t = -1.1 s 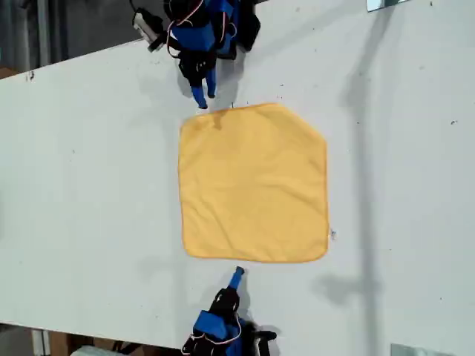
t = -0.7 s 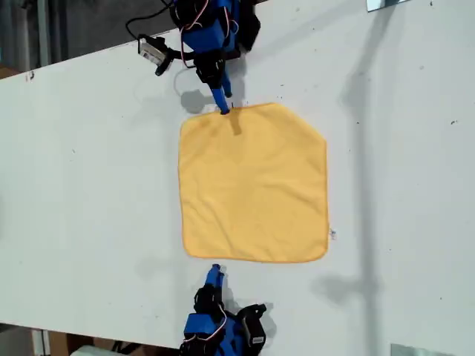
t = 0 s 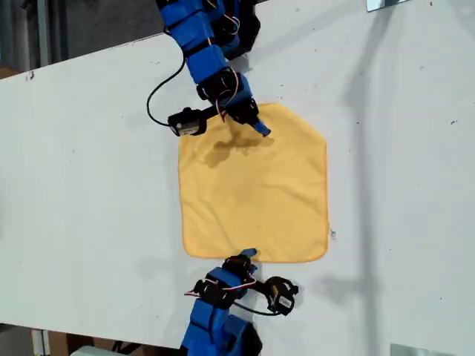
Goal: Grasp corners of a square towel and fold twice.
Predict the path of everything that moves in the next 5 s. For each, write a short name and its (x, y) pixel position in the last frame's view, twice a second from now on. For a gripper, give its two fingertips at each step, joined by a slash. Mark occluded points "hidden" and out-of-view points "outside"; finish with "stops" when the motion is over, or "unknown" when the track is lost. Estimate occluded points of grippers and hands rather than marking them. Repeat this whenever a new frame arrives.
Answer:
yellow towel: (252, 185) (252, 185) (252, 185) (249, 185) (249, 185) (249, 183) (249, 183) (249, 183) (244, 182) (219, 186) (197, 186)
robot's left gripper: (250, 266)/(251, 256) (273, 252)/(275, 241) (276, 259)/(279, 249) (288, 261)/(291, 247) (310, 265)/(313, 251) (309, 245)/(312, 230) (310, 239)/(311, 232) (309, 237)/(309, 237) (300, 231)/(300, 231) (225, 240)/(225, 240) (175, 260)/(175, 260)
robot's right gripper: (249, 100)/(258, 121) (281, 90)/(294, 110) (284, 111)/(296, 128) (285, 114)/(285, 114) (287, 112)/(287, 113) (287, 113)/(288, 113) (288, 111)/(288, 111) (289, 112)/(289, 112) (273, 117)/(273, 117) (207, 133)/(207, 134) (155, 138)/(155, 139)

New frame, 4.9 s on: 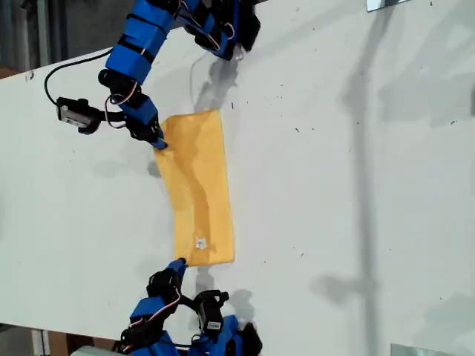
yellow towel: (198, 186) (193, 187) (195, 186) (201, 186) (206, 187) (208, 184) (206, 178) (202, 174) (201, 177) (202, 184) (203, 186)
robot's left gripper: (180, 259)/(180, 259) (162, 256)/(162, 256) (182, 249)/(182, 249) (211, 248)/(211, 248) (216, 248)/(216, 239) (212, 258)/(211, 249) (222, 266)/(221, 258) (227, 268)/(225, 260) (214, 267)/(212, 260) (210, 269)/(208, 263) (209, 269)/(206, 263)
robot's right gripper: (159, 138)/(159, 138) (156, 137)/(156, 137) (165, 131)/(165, 131) (196, 126)/(196, 126) (192, 118)/(196, 139) (190, 105)/(193, 132) (195, 90)/(195, 91) (174, 106)/(173, 107) (172, 178)/(172, 178) (173, 186)/(178, 204) (184, 125)/(186, 147)

